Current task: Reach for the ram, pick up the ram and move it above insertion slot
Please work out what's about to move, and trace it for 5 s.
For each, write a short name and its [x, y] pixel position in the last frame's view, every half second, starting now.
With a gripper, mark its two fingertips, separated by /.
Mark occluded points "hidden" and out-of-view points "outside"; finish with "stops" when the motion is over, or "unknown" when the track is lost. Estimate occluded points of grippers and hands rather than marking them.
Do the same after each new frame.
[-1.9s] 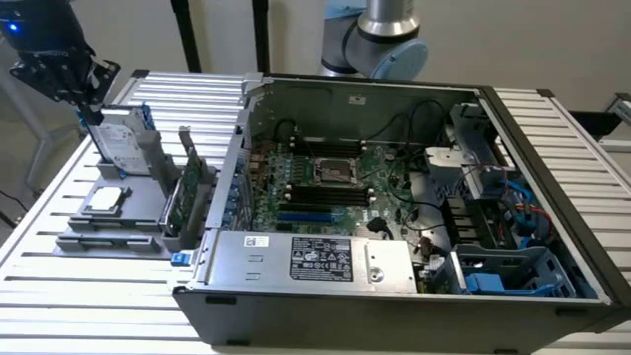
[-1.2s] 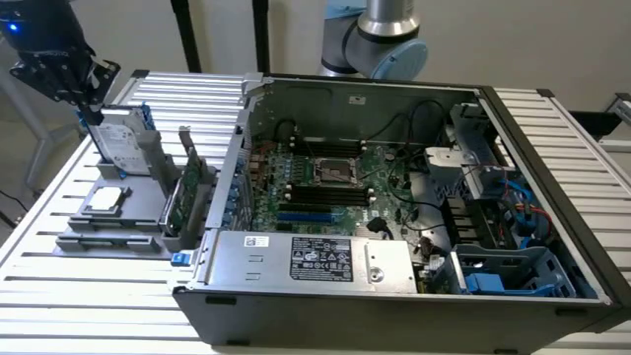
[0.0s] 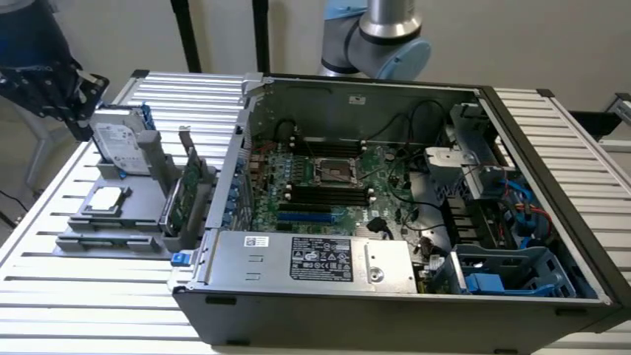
gripper: [88, 135]/[88, 135] [81, 146]/[81, 146] [77, 158]/[77, 158] [77, 169]/[77, 169] [84, 177]/[84, 177] stops

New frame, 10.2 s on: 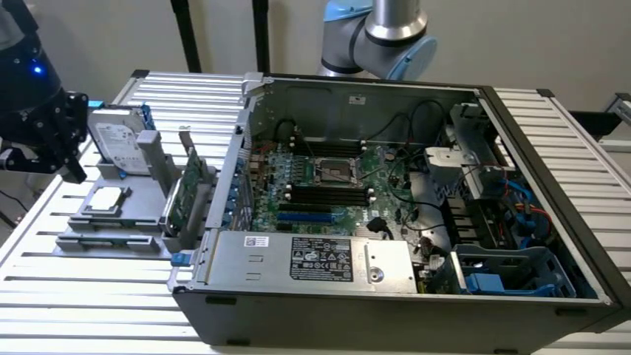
gripper: [80, 181]/[79, 182] [80, 182]/[79, 182] [80, 183]/[80, 183] [81, 183]/[81, 184] [83, 181]/[80, 187] [84, 177]/[77, 193] [83, 180]/[75, 196] [83, 184]/[75, 200] [85, 188]/[78, 204] [88, 193]/[81, 209] [90, 198]/[84, 214]

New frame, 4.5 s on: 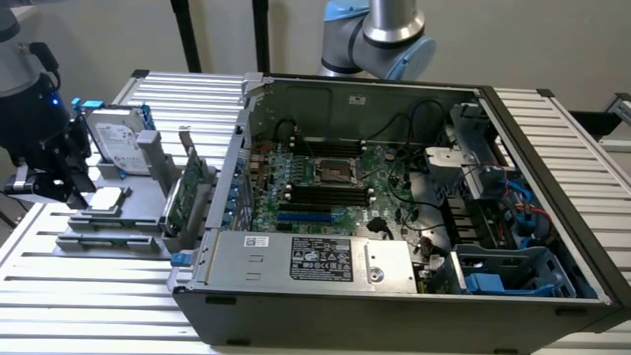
gripper: [88, 193]/[81, 209] [90, 198]/[84, 214] [92, 203]/[86, 219] [92, 213]/[86, 230] [95, 220]/[89, 237] [102, 219]/[97, 235] [100, 220]/[94, 236] [100, 224]/[95, 240] [103, 228]/[98, 243] [108, 232]/[103, 248] [110, 235]/[105, 251]

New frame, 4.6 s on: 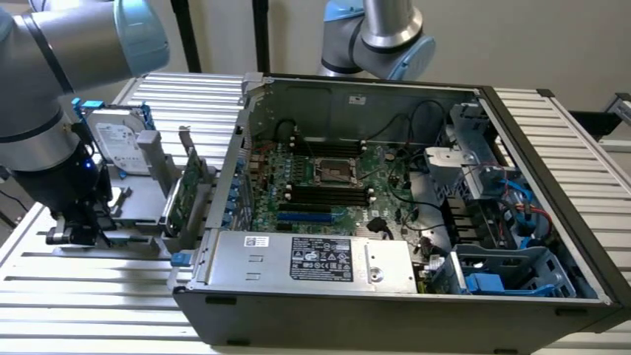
green RAM stick: [106, 243] [106, 243] [106, 243] [106, 243] [106, 241] [106, 241] [106, 241] [106, 241] [102, 237] [99, 232] [94, 228]
gripper: [108, 233]/[103, 249] [111, 236]/[106, 251] [112, 236]/[107, 252] [112, 237]/[108, 251] [111, 242]/[109, 246] [110, 243]/[109, 245] [110, 243]/[109, 245] [110, 243]/[109, 245] [109, 241]/[109, 243] [106, 237]/[106, 239] [102, 231]/[102, 232]

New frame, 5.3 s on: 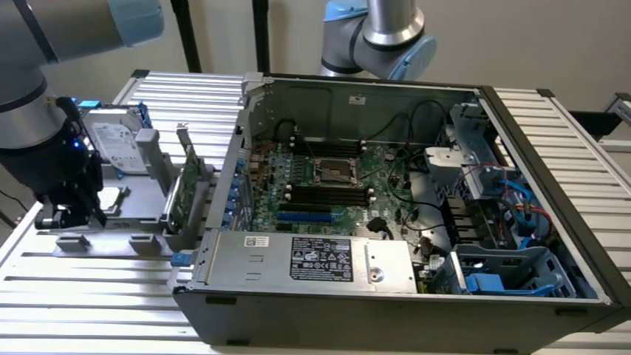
green RAM stick: [91, 224] [86, 217] [91, 208] [101, 199] [112, 187] [123, 175] [134, 164] [150, 157] [170, 154] [191, 155] [212, 155]
gripper: [99, 226]/[99, 228] [94, 219]/[93, 221] [99, 211]/[98, 213] [110, 201]/[109, 203] [122, 189]/[121, 191] [136, 177]/[135, 179] [151, 163]/[150, 165] [168, 152]/[168, 154] [189, 151]/[189, 153] [211, 151]/[211, 153] [233, 152]/[232, 154]

